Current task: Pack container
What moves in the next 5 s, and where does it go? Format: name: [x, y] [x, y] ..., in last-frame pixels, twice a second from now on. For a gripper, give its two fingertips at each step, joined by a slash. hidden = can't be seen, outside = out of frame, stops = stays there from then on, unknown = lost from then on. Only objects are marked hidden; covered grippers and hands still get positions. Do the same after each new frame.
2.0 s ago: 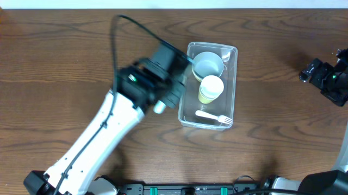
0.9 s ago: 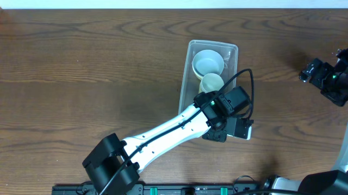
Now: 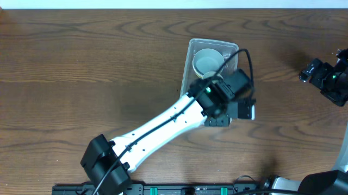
clear plastic container: [208, 82] [208, 82] [208, 82] [208, 82] [208, 82] [210, 83] [220, 84] stops
stacked pastel cups: [211, 86] hidden [219, 87] [218, 83] [218, 83] [219, 83] [228, 83] stops
white plastic fork: hidden [202, 109] [202, 109] [202, 109] [202, 109] [204, 109] [216, 111] [219, 112] stops
mint plastic spoon: hidden [208, 111] [204, 111] [204, 111] [204, 111] [207, 111] [220, 113] [223, 113] stops
robot's left gripper: [222, 112]/[222, 113] [211, 93]/[212, 113] [191, 84]/[200, 113] [149, 79]/[155, 81] [174, 87]/[177, 88] [177, 92]/[180, 92] [190, 98]/[195, 98] [151, 71]/[175, 76] [106, 79]/[144, 91] [54, 102]/[98, 102] [86, 110]/[119, 111]

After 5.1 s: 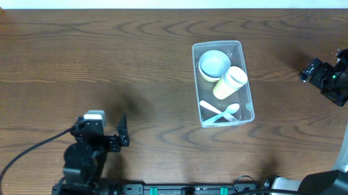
robot's left gripper: [93, 113]/[124, 115] [103, 120]/[130, 120] [103, 121]/[131, 121] [105, 127]/[132, 127] stops
robot's right gripper: [300, 73]/[325, 91] [300, 73]/[325, 91] [300, 73]/[325, 91] [300, 73]/[325, 91] [299, 73]/[324, 90] [258, 84]/[291, 83] [249, 116]/[279, 109] [248, 124]/[277, 118] [246, 126]/[274, 120] stops

